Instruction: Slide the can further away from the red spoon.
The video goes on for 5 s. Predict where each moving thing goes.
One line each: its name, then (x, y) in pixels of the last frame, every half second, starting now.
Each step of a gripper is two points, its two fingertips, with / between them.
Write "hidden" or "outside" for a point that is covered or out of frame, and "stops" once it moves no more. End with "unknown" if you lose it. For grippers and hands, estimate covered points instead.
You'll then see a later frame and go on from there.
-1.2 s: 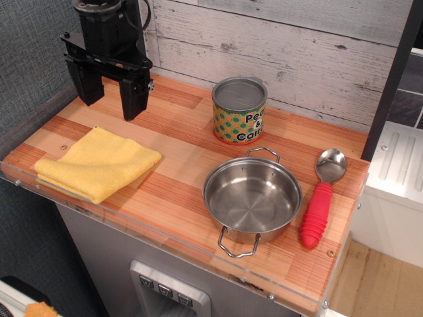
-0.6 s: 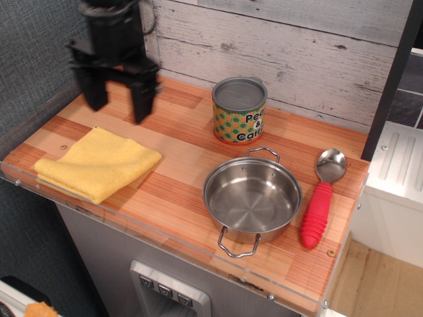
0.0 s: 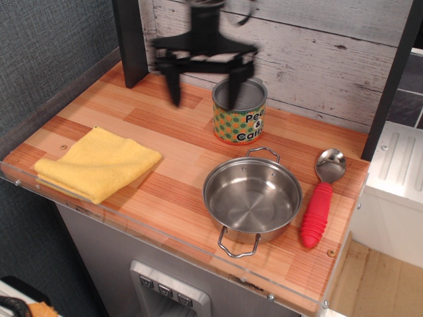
peas and carrots can: (239, 111) (239, 111) (239, 111) (239, 111) (218, 108) (193, 103) (170, 99) (147, 94) (133, 92) stops
black robot gripper: (176, 106)/(232, 109) (261, 127)/(307, 112) (278, 137)/(317, 119) (264, 133)/(296, 114) (233, 132)/(263, 112) (202, 130)/(232, 110) (179, 120)/(208, 100) (157, 111)/(184, 90) (152, 102)/(180, 81) (180, 93)/(215, 76) (225, 91)/(272, 87)

